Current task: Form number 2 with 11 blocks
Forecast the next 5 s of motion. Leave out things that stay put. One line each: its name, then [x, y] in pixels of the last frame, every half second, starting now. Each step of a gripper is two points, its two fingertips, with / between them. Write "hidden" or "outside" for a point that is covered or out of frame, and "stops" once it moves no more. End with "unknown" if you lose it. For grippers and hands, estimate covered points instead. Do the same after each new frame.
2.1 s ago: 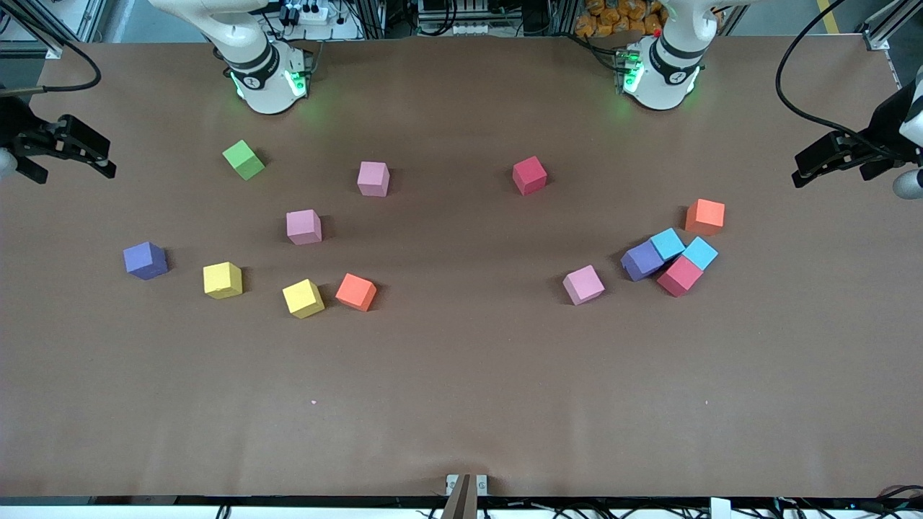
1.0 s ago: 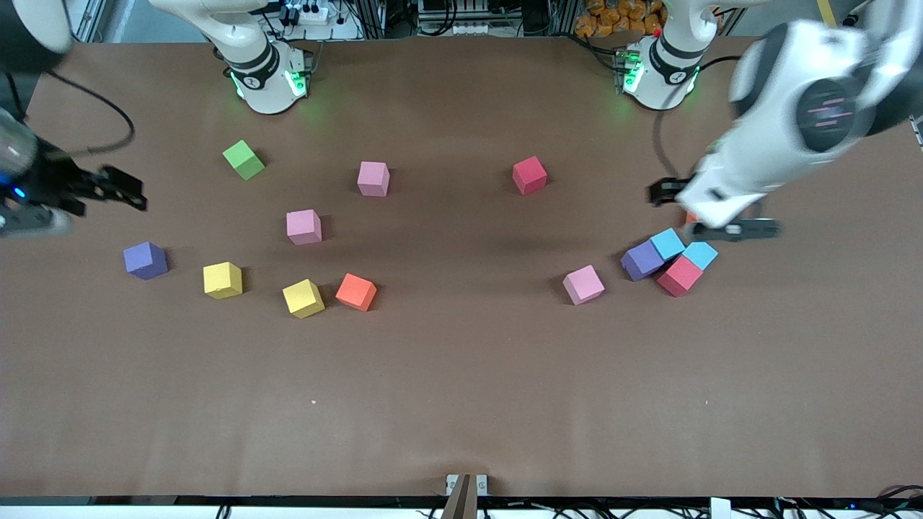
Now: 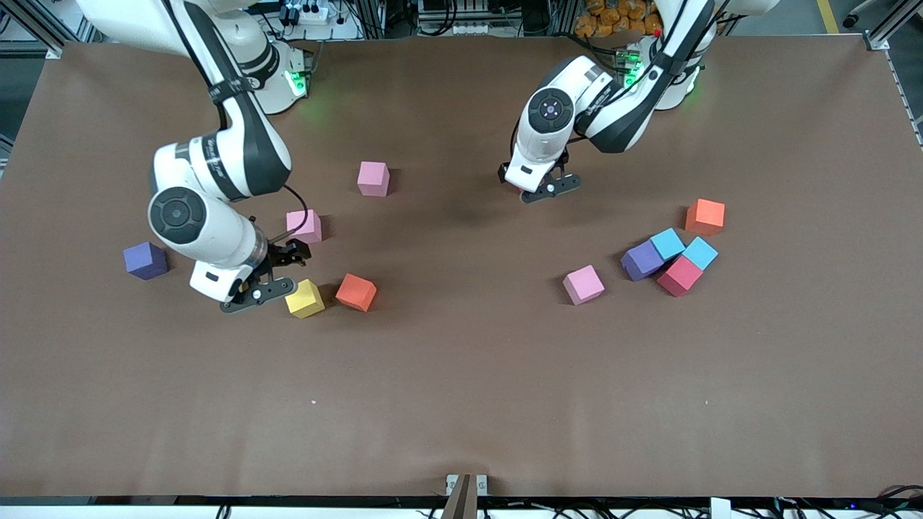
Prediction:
red block: hidden hidden [529, 176] [526, 173] [504, 165] [482, 162] [469, 163] stops
yellow block: [303, 298] [303, 298] [303, 298] [303, 298] [303, 298] [299, 300] [293, 302] [295, 298] [299, 293] [363, 245] [416, 184]
robot's left gripper: [512, 180]/[547, 168] [512, 176]/[546, 164] [512, 177]/[545, 165] [514, 175]/[536, 167] [484, 161]/[506, 159] [462, 156]/[484, 155] [456, 157]/[477, 156] [446, 162]/[483, 158] [503, 194]/[544, 185] [548, 245]/[588, 230] [555, 273]/[595, 260]
robot's right gripper: [259, 278]/[301, 264] [275, 288]/[313, 274] [280, 299]/[317, 283] [278, 304]/[315, 290] [282, 305]/[318, 290] [290, 305]/[312, 296] [278, 306]/[300, 298] [278, 306]/[300, 297] [283, 296]/[306, 288] [349, 250]/[370, 238] [408, 184]/[422, 168]

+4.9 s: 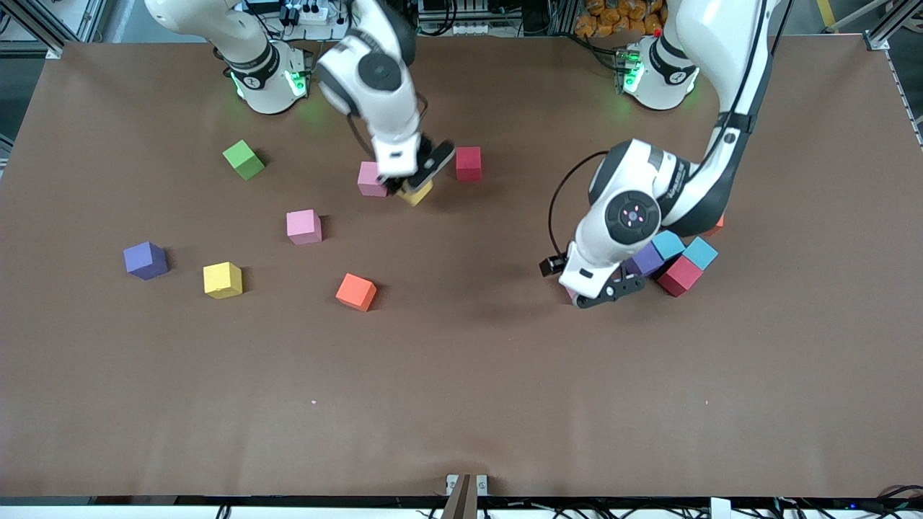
yellow block: [414, 187] [433, 160] [437, 161] [439, 162] stops
pink block: [583, 284] [583, 284] [583, 284] [583, 284] [583, 284] [598, 277] [621, 265] [628, 243] [598, 212] [546, 179] [517, 165]
robot's left gripper: [553, 271]/[592, 257] [570, 286]/[609, 274] [569, 289]/[607, 278] [569, 289]/[607, 277] [568, 293]/[604, 280] [575, 295]/[602, 286] [612, 271]/[635, 273] [624, 238]/[648, 245] [583, 207]/[604, 218] [536, 170]/[555, 182] [507, 155]/[521, 169]
robot's right gripper: [402, 191]/[417, 176] [427, 163]/[434, 144] [432, 174]/[434, 155] [435, 170]/[436, 152] [439, 173]/[440, 155] [440, 175]/[440, 157] [442, 174]/[442, 156] [442, 176]/[443, 149] [435, 176]/[437, 145] [368, 212]/[385, 178] [264, 260]/[296, 233]

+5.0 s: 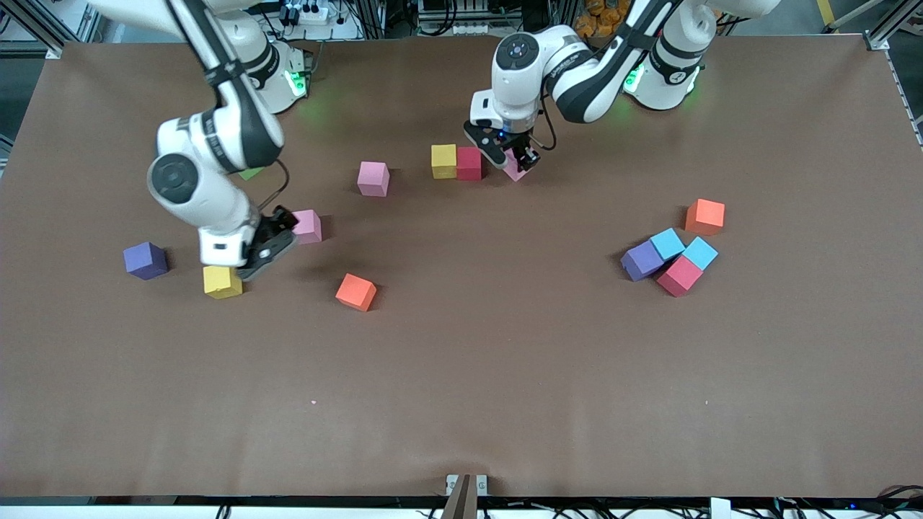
pink block: [515, 164] [514, 161] [503, 159] [499, 161] [496, 161] [495, 161] [495, 161] [495, 161] hidden hidden hidden
pink block: [303, 226] [303, 226] [303, 226] [303, 226] [304, 229] [306, 229] [319, 232] [376, 222] [435, 207] [489, 193] [497, 185]
robot's left gripper: [507, 155]/[520, 169] [505, 155]/[512, 170] [494, 149]/[498, 165] [490, 151]/[493, 167] [488, 153]/[489, 169] [482, 144]/[488, 171] [476, 105]/[501, 129] [557, 155]/[602, 169] [589, 202]/[633, 218] [628, 242]/[668, 265] [617, 250]/[647, 278]
robot's right gripper: [259, 260]/[292, 235] [268, 240]/[305, 230] [275, 234]/[311, 224] [278, 234]/[313, 226] [288, 233]/[323, 226] [292, 232]/[320, 227] [304, 235]/[329, 230] [368, 223]/[394, 221] [439, 210]/[464, 211] [474, 194]/[498, 194] [485, 187]/[509, 187]

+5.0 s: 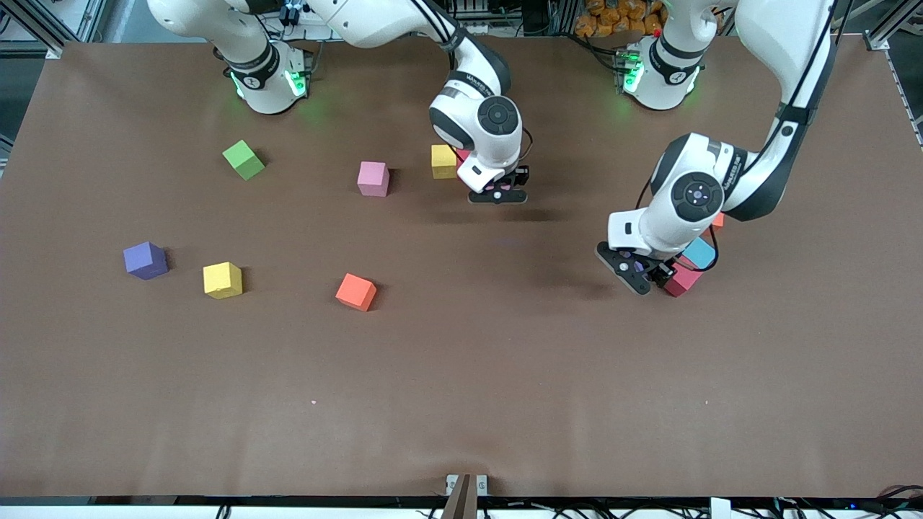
purple block: [642, 259] [642, 259] [641, 260] [640, 262] [637, 267] [611, 269] [563, 259] [525, 247] [504, 242] [503, 239] [508, 235]
orange block: [356, 293] [356, 293] [356, 293] [356, 293] [356, 293] [356, 293] [356, 293] [356, 293] [356, 293] [354, 292] [338, 285]
robot's left gripper: [618, 250]/[647, 279] [635, 253]/[664, 280] [632, 246]/[661, 273] [629, 245]/[656, 272] [633, 253]/[649, 271] [609, 259]/[628, 277] [548, 246]/[571, 259] [506, 246]/[531, 252] [485, 245]/[510, 245] [479, 240]/[503, 238] [487, 245]/[511, 239]
robot's right gripper: [484, 188]/[508, 187] [483, 189]/[506, 189] [479, 187]/[512, 186] [483, 192]/[520, 192] [411, 240]/[451, 247] [333, 279]/[373, 286] [334, 288]/[372, 292] [336, 287]/[373, 292] [333, 287]/[370, 294] [340, 290]/[363, 296] [316, 285]/[341, 284]

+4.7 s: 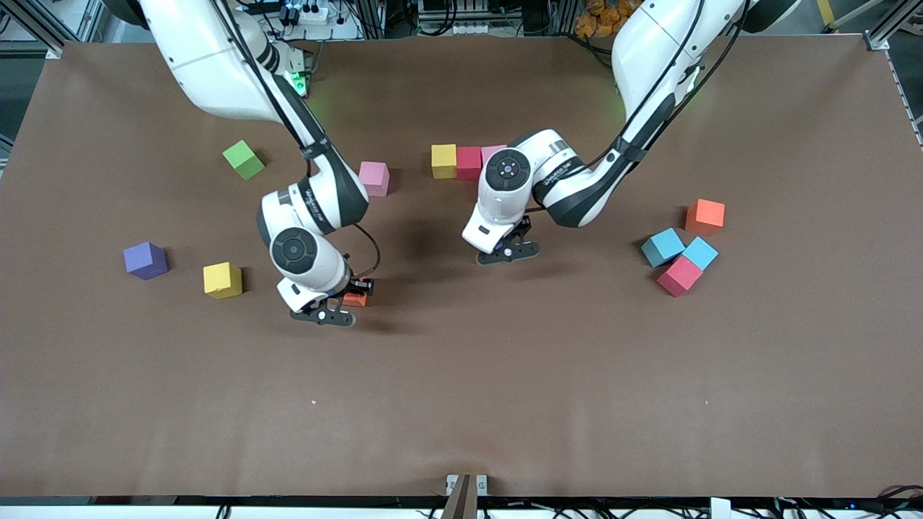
purple block: [505, 239] [511, 231] [514, 223] [513, 218] [507, 212] [502, 209] stops
orange block: [352, 291] [324, 278] [297, 267] [286, 262] [286, 262] [286, 262] [289, 262] hidden hidden [447, 225] [465, 224]
robot's left gripper: [482, 244]/[506, 239] [491, 236]/[514, 231] [492, 224]/[514, 218] [491, 218]/[513, 213] [489, 213]/[511, 209] [487, 209]/[509, 205] [483, 213]/[514, 207] [472, 201]/[515, 189] [563, 232]/[603, 207] [657, 248]/[689, 213] [649, 237]/[679, 204]
robot's right gripper: [337, 289]/[361, 292] [301, 279]/[326, 275] [289, 272]/[309, 257] [279, 274]/[298, 257] [279, 273]/[299, 257] [279, 274]/[299, 257] [279, 274]/[299, 257] [307, 275]/[324, 256] [406, 243]/[412, 221] [449, 235]/[448, 214] [468, 235]/[466, 215]

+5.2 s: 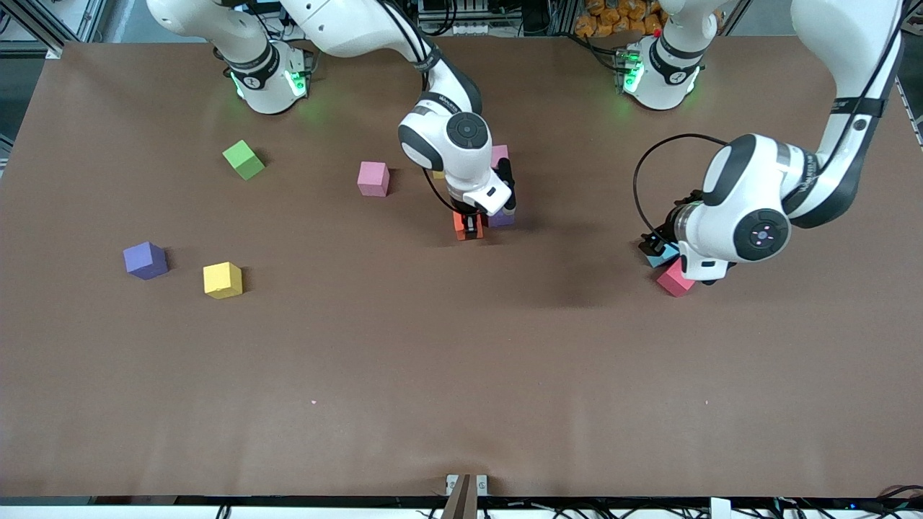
light blue block: [662, 247] [662, 247] [662, 247] [662, 247] [662, 247] [662, 247] [662, 247] [662, 247] [658, 249] [646, 255] [617, 255]
robot's left gripper: [647, 237]/[676, 206] [654, 241]/[685, 215] [645, 246]/[675, 222] [668, 243]/[699, 221] [662, 246]/[692, 226] [659, 248]/[690, 227] [655, 252]/[685, 232] [650, 252]/[679, 233] [651, 249]/[669, 237] [636, 254]/[652, 242] [585, 252]/[598, 235]
robot's right gripper: [469, 234]/[466, 214] [471, 224]/[469, 204] [472, 222]/[470, 202] [473, 223]/[471, 203] [475, 227]/[474, 198] [468, 219]/[467, 184] [388, 251]/[400, 213] [221, 304]/[258, 278] [216, 287]/[255, 278] [202, 283]/[240, 277] [205, 279]/[242, 273]

